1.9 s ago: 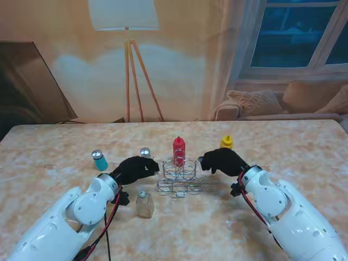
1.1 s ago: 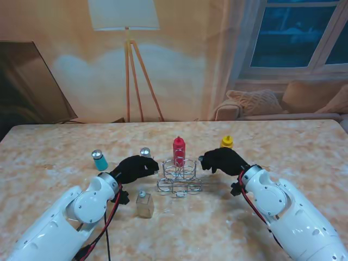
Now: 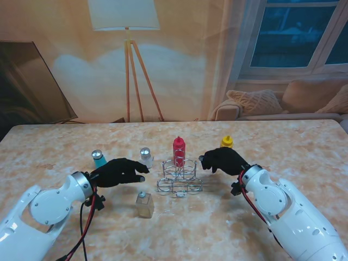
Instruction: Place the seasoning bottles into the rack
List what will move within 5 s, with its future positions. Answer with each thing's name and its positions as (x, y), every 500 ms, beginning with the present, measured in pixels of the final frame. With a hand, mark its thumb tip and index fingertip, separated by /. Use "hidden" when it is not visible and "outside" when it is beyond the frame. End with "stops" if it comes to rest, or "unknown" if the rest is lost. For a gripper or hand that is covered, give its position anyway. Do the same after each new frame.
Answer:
clear glass oil bottle: (145, 206) (145, 206) (145, 206) (145, 206) (145, 206) (144, 208) (144, 210) (145, 210) (147, 210) (150, 211) (156, 206)
left hand: (144, 179)/(148, 172) (140, 196)/(153, 178) (136, 206)/(151, 183) (138, 210)/(154, 188) (142, 212)/(157, 192) (144, 211)/(156, 196) (145, 209)/(156, 198) (147, 210)/(153, 203) (148, 209)/(154, 201) (151, 207)/(155, 200) (155, 200)/(159, 194)

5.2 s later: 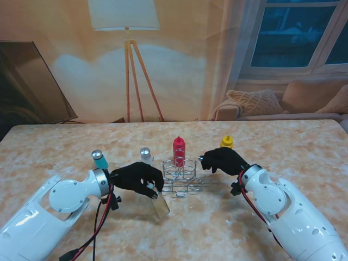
clear glass oil bottle: (158, 203) (168, 195) (171, 186) (173, 180) (173, 179) (176, 179) (178, 179) (177, 179) (176, 178) stops
left hand: (157, 197)/(160, 191) (166, 189)/(170, 183) (171, 180)/(175, 175) (176, 174)/(179, 169) (179, 173)/(181, 167) (180, 171)/(182, 167) (179, 171)/(183, 168) (179, 170)/(183, 168) stops

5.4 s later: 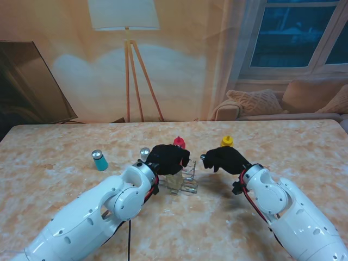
left hand: (182, 169)/(185, 166) (181, 170)/(184, 167) (180, 173)/(182, 169) (182, 173)/(184, 166) (179, 168)/(180, 161) (173, 163)/(173, 156) (160, 164)/(159, 158) (155, 171)/(153, 166) stops
right hand: (201, 157)/(206, 168) (201, 157)/(206, 168) (201, 157)/(206, 168) (202, 157)/(206, 168) (202, 157)/(207, 167) (202, 157)/(207, 168) (201, 158)/(206, 168) (201, 158)/(206, 168) (203, 156)/(208, 166) (210, 134)/(213, 140) (221, 134)/(219, 119)

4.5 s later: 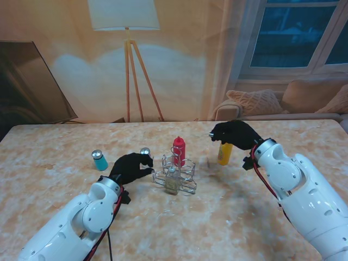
yellow squeeze bottle: (225, 151) (225, 151) (225, 151) (225, 151) (225, 151) (225, 152) (223, 151) (214, 143) (204, 138) (197, 140) (193, 145)
right hand: (210, 134)/(213, 140) (221, 134)/(219, 119) (224, 145)/(221, 126) (223, 152)/(220, 133) (222, 154)/(219, 141) (222, 155)/(219, 143) (220, 154)/(217, 143) (210, 146)/(208, 135) (200, 142)/(197, 131) (192, 143)/(191, 132) (189, 148)/(188, 137)

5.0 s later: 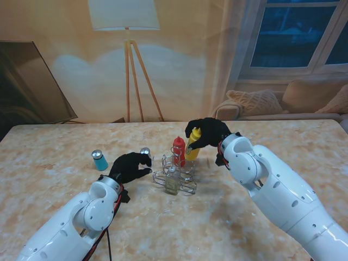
yellow squeeze bottle: (193, 145) (192, 149) (190, 152) (190, 158) (190, 160) (190, 161) (190, 162) (190, 163) stops
right hand: (189, 148)/(188, 137) (188, 154)/(187, 141) (185, 156)/(185, 144) (186, 163)/(184, 151) stops

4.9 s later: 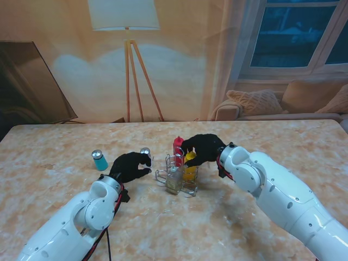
red squeeze bottle: (179, 152) (179, 152) (179, 152) (179, 152) (179, 152) (179, 152) (179, 152) (179, 152) (179, 151) (179, 150) (180, 142)
right hand: (184, 166)/(184, 153) (186, 159)/(186, 148) (187, 146)/(186, 133) (184, 143)/(181, 130) (181, 145)/(178, 132) (178, 147)/(176, 134) (178, 149)/(175, 137) (178, 149)/(175, 138) (178, 148)/(175, 138) (178, 147)/(175, 137) (180, 140)/(176, 130)

